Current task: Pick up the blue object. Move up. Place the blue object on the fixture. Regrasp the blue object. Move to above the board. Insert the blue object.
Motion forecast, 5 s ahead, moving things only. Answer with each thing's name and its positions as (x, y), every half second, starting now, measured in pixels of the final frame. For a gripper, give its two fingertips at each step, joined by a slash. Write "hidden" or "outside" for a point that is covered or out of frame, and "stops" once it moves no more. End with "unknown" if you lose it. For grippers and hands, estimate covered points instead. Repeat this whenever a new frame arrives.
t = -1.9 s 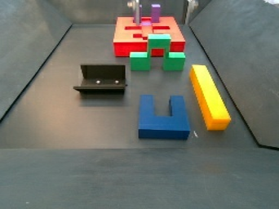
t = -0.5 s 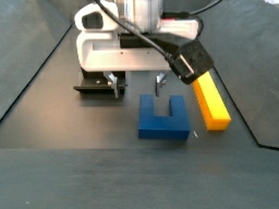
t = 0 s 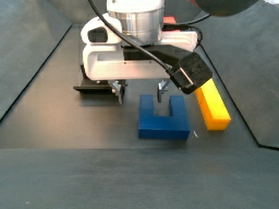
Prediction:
blue U-shaped block: (164, 118) (164, 118) (162, 118) (160, 119) (158, 117) (156, 111) (147, 97) (139, 83) (126, 70) (113, 58) (105, 49)
gripper: (121, 100)/(156, 99) (123, 104)/(156, 103) (129, 104)/(150, 103) (131, 103)/(147, 103) (131, 101)/(146, 101) (131, 99)/(146, 99) (131, 84)/(147, 84) (116, 70)/(133, 70) (100, 50)/(117, 51) (91, 36)/(107, 38) (84, 29)/(99, 31)

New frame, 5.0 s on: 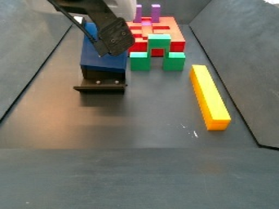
blue U-shaped block: (105, 49) (98, 54) (94, 60) (95, 63) (98, 65) (102, 68) stops
gripper: (84, 29)/(99, 31) (77, 37)/(92, 38) (72, 41)/(87, 43) (73, 44)/(88, 46) (78, 48)/(92, 49) (80, 52)/(95, 53) (69, 50)/(101, 53) (61, 54)/(96, 55) (60, 57)/(94, 55) (57, 55)/(91, 52) (63, 43)/(97, 43)

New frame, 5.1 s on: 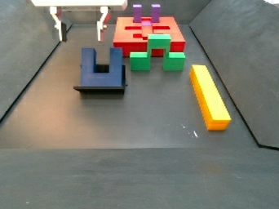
blue U-shaped block: (102, 68) (102, 68) (102, 68) (102, 68) (102, 67) (103, 66) (102, 65) (101, 65) (99, 57) (89, 16) hidden
gripper: (63, 40)/(98, 41) (60, 32)/(95, 32) (60, 35)/(95, 35) (64, 49)/(98, 49) (69, 57)/(102, 57) (81, 60)/(95, 60) (81, 60)/(95, 59) (79, 59)/(94, 59) (78, 59)/(93, 59) outside/(80, 0) outside

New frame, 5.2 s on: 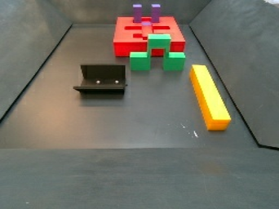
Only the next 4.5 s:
blue U-shaped block: hidden hidden hidden hidden hidden (144, 3) (146, 11) (149, 17) (151, 21) (151, 26)
gripper: outside outside outside outside outside outside (126, 0)/(138, 2) (129, 6)/(141, 8) (132, 11)/(143, 12) (133, 16)/(145, 18)

